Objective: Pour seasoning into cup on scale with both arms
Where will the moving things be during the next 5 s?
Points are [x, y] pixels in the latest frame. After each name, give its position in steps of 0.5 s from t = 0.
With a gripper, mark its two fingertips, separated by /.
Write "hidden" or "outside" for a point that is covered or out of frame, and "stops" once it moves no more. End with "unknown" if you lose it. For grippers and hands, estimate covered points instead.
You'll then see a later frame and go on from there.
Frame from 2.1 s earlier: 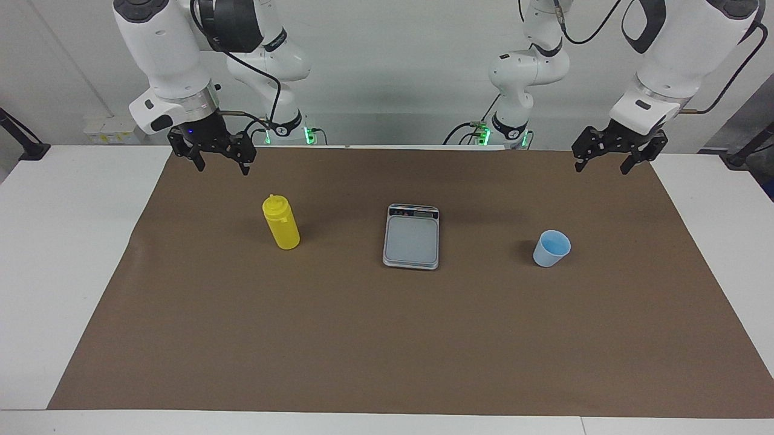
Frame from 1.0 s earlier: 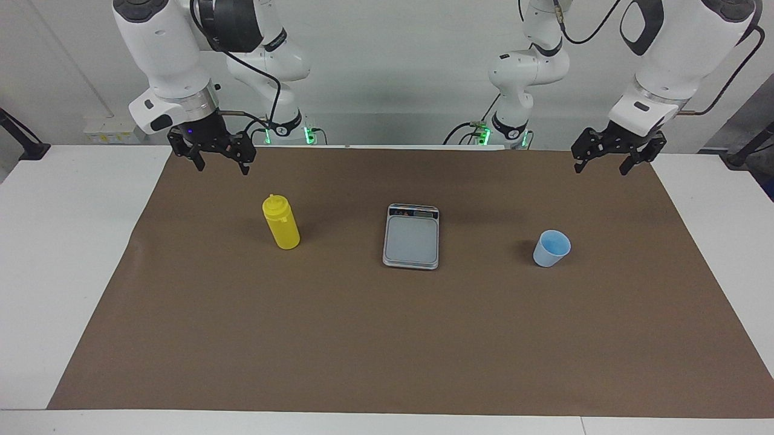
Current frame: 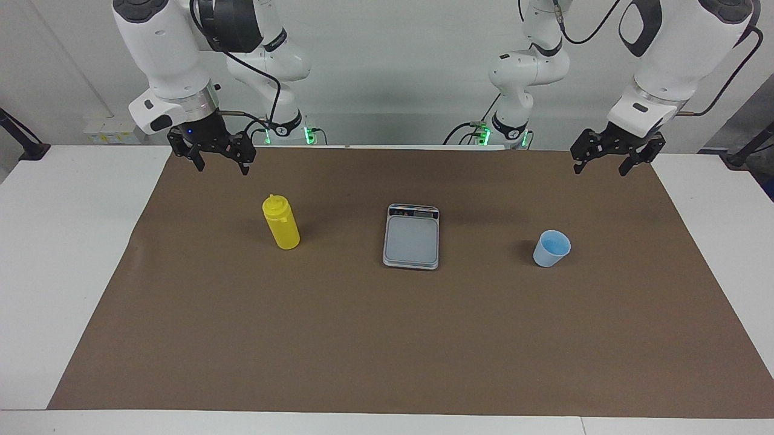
light blue cup: [551, 248] [551, 248] [551, 248] [551, 248] [551, 248] [551, 248] [551, 248] [555, 247] [560, 247] [523, 228] [461, 218]
robot's left gripper: [580, 170]/[622, 171] [578, 171]/[620, 172] [579, 172]/[621, 172] [580, 172]/[622, 172] [589, 199]/[627, 198] [580, 242]/[613, 238] [564, 248]/[593, 241] [556, 253]/[570, 249] [567, 252]/[568, 252] [545, 225]/[546, 225] [467, 221]/[469, 221]

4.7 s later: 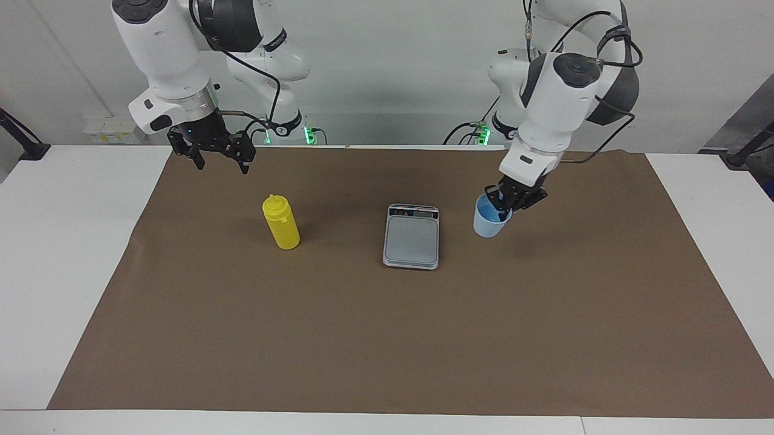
light blue cup: [491, 216] [435, 219] [419, 221] [410, 224] stops
robot's left gripper: [505, 219]/[507, 219] [449, 223]/[450, 223] [424, 224]/[426, 224] [420, 230]/[422, 230] [417, 231]/[422, 231] [428, 234]/[461, 231] [492, 226]/[530, 223] [546, 206]/[587, 207] [581, 178]/[625, 178] [587, 174]/[630, 175] [592, 173]/[635, 174]
robot's right gripper: [203, 166]/[244, 170] [204, 166]/[244, 170] [201, 166]/[242, 170] [201, 166]/[242, 170] [203, 166]/[243, 170] [200, 169]/[241, 174] [199, 180]/[238, 186] [208, 199]/[231, 217] [230, 215]/[240, 240] [257, 216]/[262, 243] [270, 210]/[273, 238]

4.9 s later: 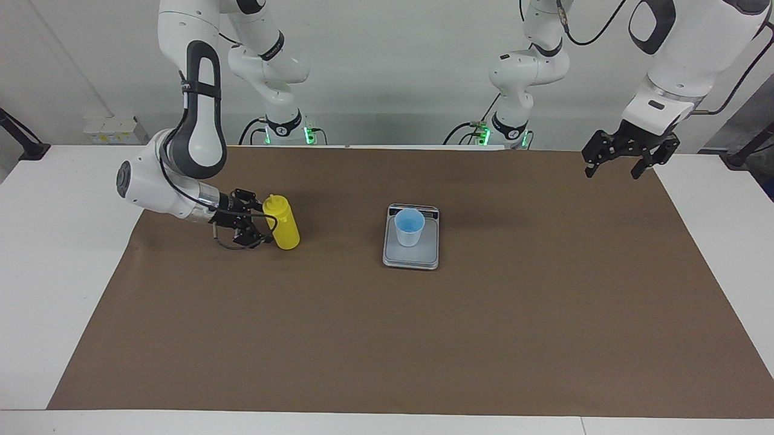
yellow squeeze bottle: [281, 222] [281, 222] [281, 224] [304, 226] [331, 228] [337, 238] [349, 242] [361, 246] stops
robot's right gripper: [268, 212]/[271, 239] [280, 209]/[282, 233] [282, 216]/[283, 233] [295, 214]/[297, 231] [328, 219]/[330, 235] [336, 228]/[342, 244] [343, 236]/[354, 250] [358, 237]/[372, 250] stops

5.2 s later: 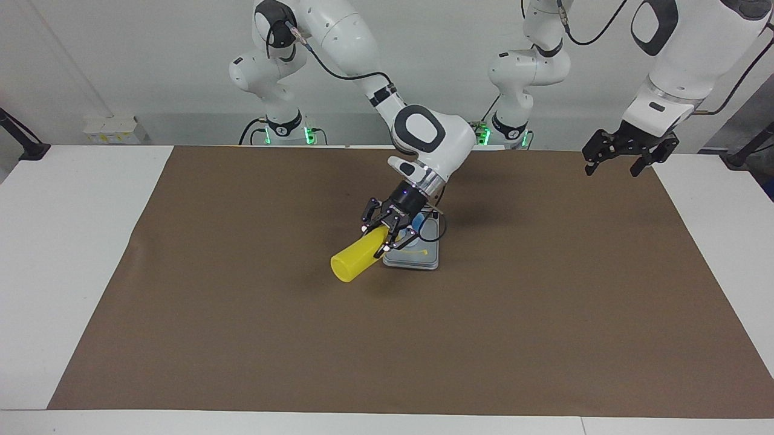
yellow squeeze bottle: [366, 249] [373, 248] [370, 248] [360, 244] [350, 231] [340, 218] [313, 213] [282, 213] [276, 217] [272, 222] [270, 221]
robot's right gripper: [360, 244]/[375, 257] [367, 242]/[382, 255] [365, 243]/[379, 256] [360, 237]/[371, 250] [344, 222]/[350, 237] [341, 208]/[347, 224] [314, 206]/[323, 219] [275, 207]/[282, 220] [275, 209]/[278, 225] [268, 204]/[270, 233] [237, 196]/[247, 219]

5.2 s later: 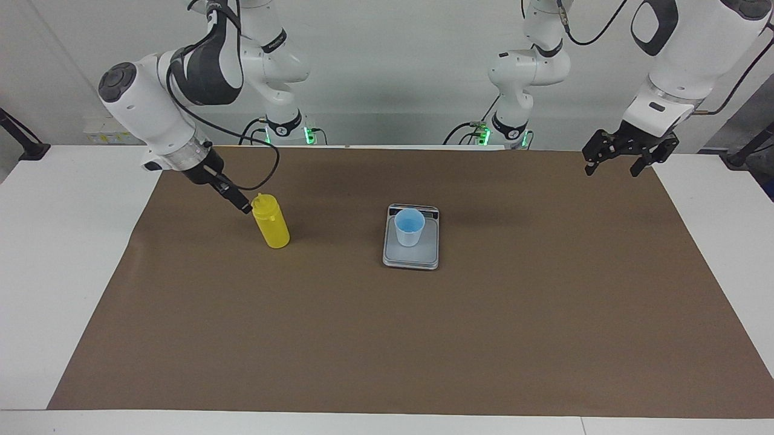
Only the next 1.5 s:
robot's right gripper: [229, 192]/[248, 209] [202, 186]/[238, 191] [190, 172]/[232, 177] [198, 164]/[239, 170]

